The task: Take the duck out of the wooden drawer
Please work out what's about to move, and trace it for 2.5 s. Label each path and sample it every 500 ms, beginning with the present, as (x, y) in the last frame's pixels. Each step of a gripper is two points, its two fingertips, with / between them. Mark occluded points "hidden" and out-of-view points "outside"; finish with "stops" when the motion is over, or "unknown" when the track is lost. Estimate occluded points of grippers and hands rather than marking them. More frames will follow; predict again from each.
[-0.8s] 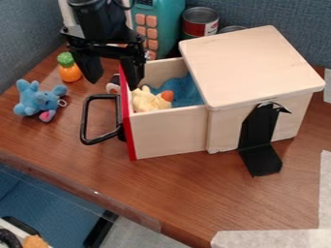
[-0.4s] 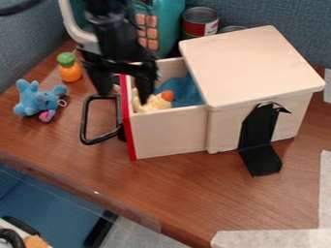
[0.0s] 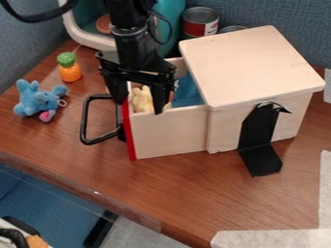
yellow plush duck: (151, 101) (151, 95) (131, 92) (80, 97) (30, 101) (38, 124)
black robot gripper: (119, 104)/(158, 114) (122, 96)/(142, 101) (104, 94)/(112, 96) (54, 102)/(62, 103) (3, 109)/(12, 111) (12, 133)/(23, 133)

